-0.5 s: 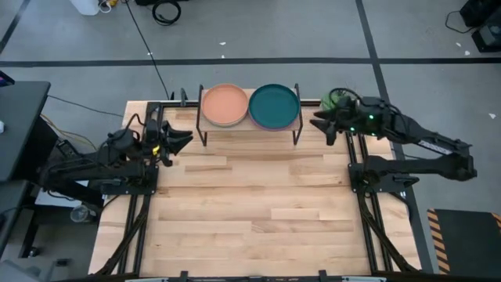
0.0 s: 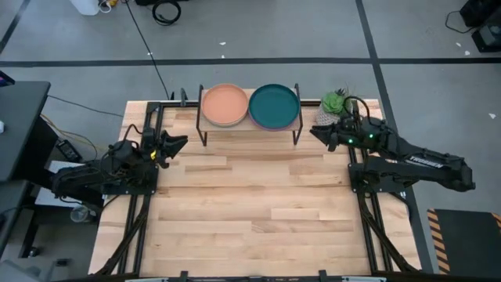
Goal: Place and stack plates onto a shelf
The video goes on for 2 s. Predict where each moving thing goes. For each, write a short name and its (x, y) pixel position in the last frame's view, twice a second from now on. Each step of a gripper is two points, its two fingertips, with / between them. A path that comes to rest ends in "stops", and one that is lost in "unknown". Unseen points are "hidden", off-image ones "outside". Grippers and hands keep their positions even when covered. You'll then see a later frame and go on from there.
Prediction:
robot's right gripper: (310, 129)/(312, 126) (313, 138)/(314, 137) (312, 142)/(312, 141) stops

